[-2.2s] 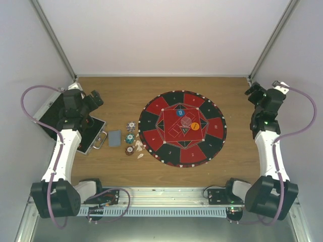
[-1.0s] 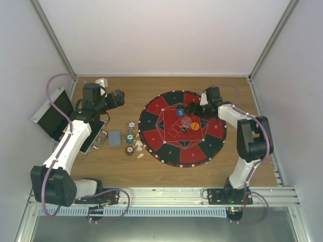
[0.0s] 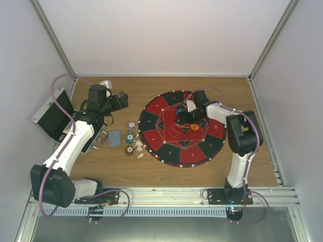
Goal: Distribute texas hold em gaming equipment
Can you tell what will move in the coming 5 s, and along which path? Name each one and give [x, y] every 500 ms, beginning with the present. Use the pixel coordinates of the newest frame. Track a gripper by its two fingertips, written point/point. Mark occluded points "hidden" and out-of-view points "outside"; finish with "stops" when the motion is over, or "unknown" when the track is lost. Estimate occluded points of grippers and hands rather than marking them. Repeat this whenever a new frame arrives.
clear round dealer button: [181, 122] [164, 125] stops
dark triangular all-in marker: [185, 131] [185, 131] [185, 131] hidden hidden [185, 131] [177, 135] [170, 139] [168, 138] [166, 136] [165, 134]
robot's right gripper: [175, 122]/[185, 122] [160, 128]/[170, 124] [162, 130]/[171, 125] [174, 130]/[184, 126] [183, 133]/[193, 131] [181, 130]/[191, 127] [174, 134]/[183, 131] [166, 141]/[174, 137] [168, 144]/[176, 138] [167, 141]/[175, 135] [164, 137]/[173, 131]

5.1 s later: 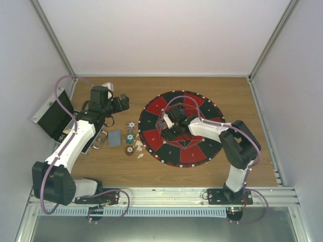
blue small blind button: [180, 113] [180, 113] [180, 113] [180, 113] hidden hidden hidden [179, 103] stops
robot's right gripper: [164, 136]/[173, 129] [174, 113]/[186, 108] [178, 120]/[188, 118] [179, 116]/[186, 115] [177, 109]/[183, 108] [178, 107]/[185, 106] [177, 109]/[187, 106] [186, 123]/[200, 121] [189, 126]/[202, 125] [191, 126]/[202, 125] [191, 125]/[200, 124]

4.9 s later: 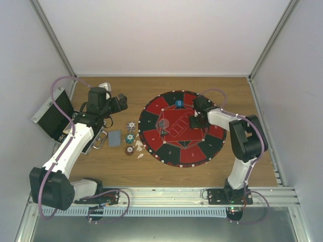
robot's left gripper: [109, 103]/[126, 98] [109, 103]/[126, 98] [110, 104]/[126, 99] [110, 105]/[127, 100] [109, 106]/[126, 101] [109, 118]/[126, 112] [118, 146]/[134, 141] [122, 155]/[136, 153] [122, 153]/[135, 152] [124, 152]/[134, 151] [125, 152]/[134, 151]
robot's right gripper: [191, 125]/[200, 124] [189, 128]/[197, 126] [181, 138]/[189, 136] [179, 144]/[187, 141] [178, 145]/[187, 142] [175, 133]/[189, 128] [185, 112]/[201, 110] [183, 108]/[199, 108] stops

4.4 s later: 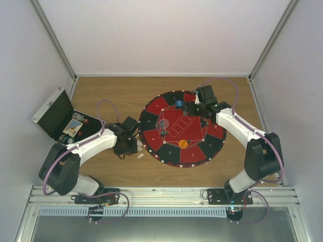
robot's left gripper: [124, 152]/[134, 151] [125, 152]/[134, 151] [125, 152]/[134, 151] [125, 151]/[134, 151] [125, 151]/[134, 151] [126, 150]/[133, 150] [129, 142]/[136, 142] [145, 126]/[152, 127] [150, 123]/[156, 124] [151, 120]/[158, 121] [151, 120]/[157, 121]
robot's right gripper: [183, 109]/[199, 109] [183, 109]/[199, 109] [183, 109]/[199, 109] [183, 109]/[199, 109] [183, 109]/[199, 109] [183, 109]/[199, 109] [183, 109]/[199, 109] [183, 109]/[200, 109] [185, 107]/[202, 107] [187, 107]/[204, 107] [188, 106]/[205, 105]

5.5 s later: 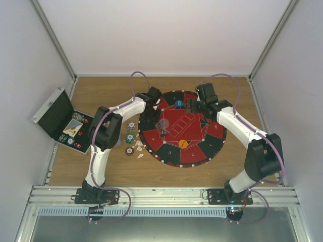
robot's left gripper: [151, 119]/[158, 121] [149, 115]/[158, 117] [125, 134]/[139, 134] [121, 150]/[135, 149] [123, 152]/[136, 151] [124, 153]/[134, 152] stops
robot's right gripper: [188, 105]/[205, 104] [188, 105]/[205, 104] [191, 100]/[209, 100] [192, 99]/[210, 99] [190, 99]/[208, 99] stops

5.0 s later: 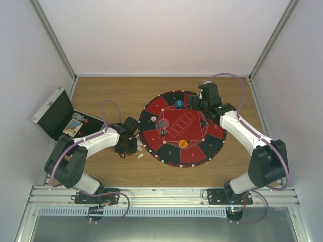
brown poker chips: [130, 151] [130, 151] hidden hidden hidden hidden hidden hidden [165, 112] [165, 112] hidden
robot's left gripper: [126, 151]/[134, 150] [126, 150]/[133, 150] [128, 148]/[136, 148] [143, 130]/[150, 131] [160, 118]/[166, 119] [165, 112]/[172, 112] [163, 112]/[169, 112] [162, 111]/[169, 112] [162, 111]/[171, 112] [151, 92]/[164, 93] [119, 91]/[133, 90]
robot's right gripper: [189, 99]/[207, 99] [189, 99]/[207, 99] [188, 100]/[206, 99] [188, 101]/[206, 100] [192, 101]/[210, 101] [194, 102]/[213, 103] [195, 103]/[214, 103] [195, 103]/[213, 104] [193, 104]/[212, 104] [178, 104]/[194, 102] [162, 113]/[176, 109]

